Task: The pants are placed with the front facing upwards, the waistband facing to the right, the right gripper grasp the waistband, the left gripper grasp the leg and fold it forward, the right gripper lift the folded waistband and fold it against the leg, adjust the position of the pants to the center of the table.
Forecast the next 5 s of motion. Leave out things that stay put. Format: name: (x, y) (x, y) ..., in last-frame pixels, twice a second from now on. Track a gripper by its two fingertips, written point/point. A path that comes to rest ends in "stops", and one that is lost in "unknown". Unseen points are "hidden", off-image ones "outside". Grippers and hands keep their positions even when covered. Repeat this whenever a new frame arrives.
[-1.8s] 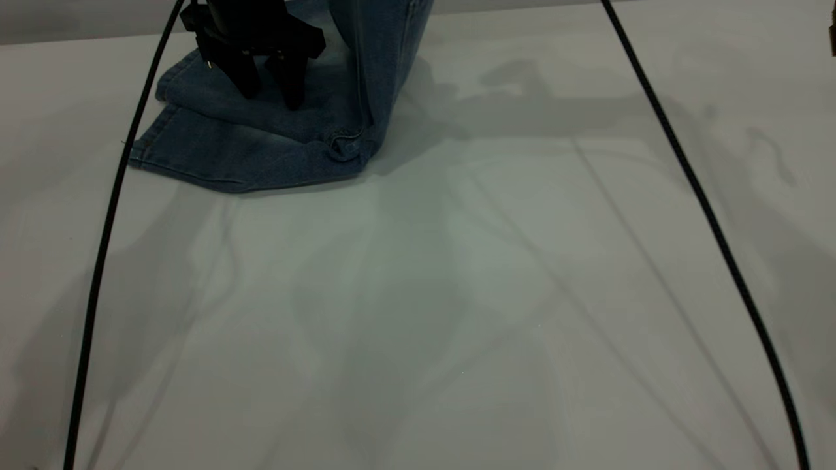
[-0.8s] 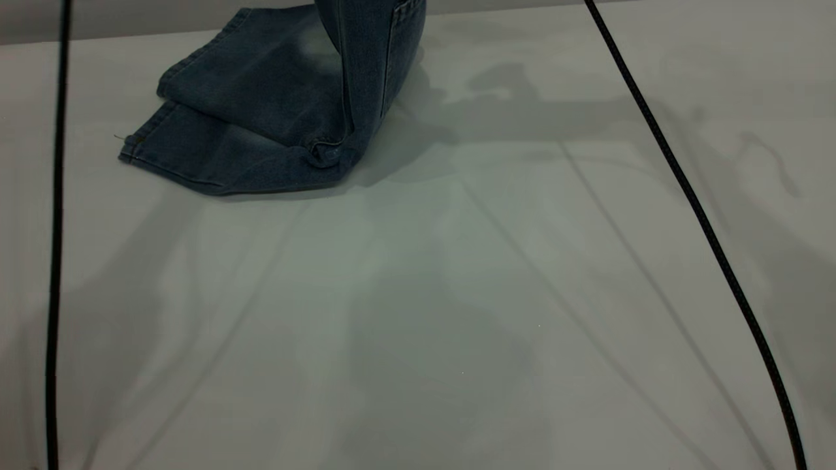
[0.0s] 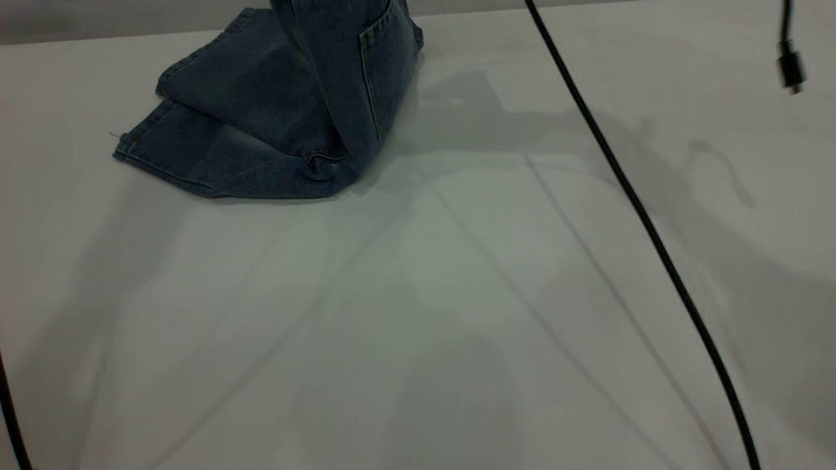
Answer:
blue denim pants: (287, 94) (284, 96) (282, 98) (281, 102) (280, 104) (280, 104) (280, 104) (287, 107) (303, 111) (319, 116) (348, 125)
left gripper: outside outside outside outside outside outside outside (263, 69)/(304, 76) (289, 89)/(324, 94) (314, 109)/(345, 112) (353, 130)/(380, 130)

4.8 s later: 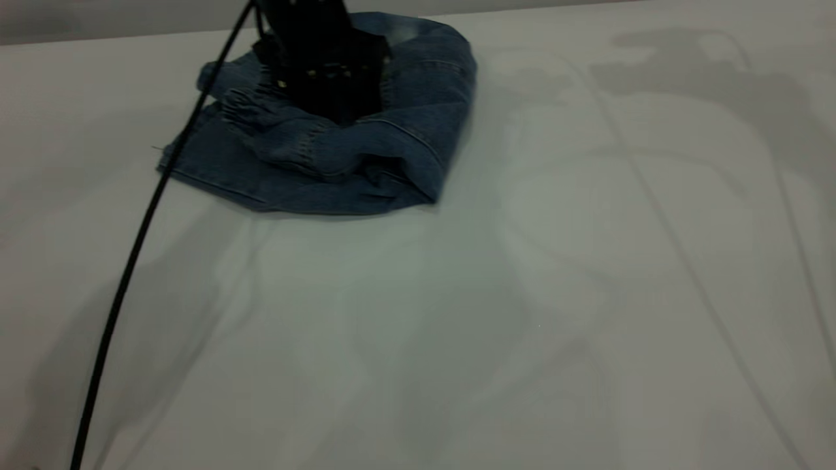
blue denim pants: (329, 119) (376, 135) (413, 149) (422, 155) (439, 165) (451, 167) stops
left gripper: (329, 121)/(357, 123) (389, 142)/(416, 142) (435, 159)/(465, 157) (438, 163)/(481, 159) (453, 165)/(510, 158) (470, 158)/(527, 149) (471, 47)/(528, 37) outside outside outside outside

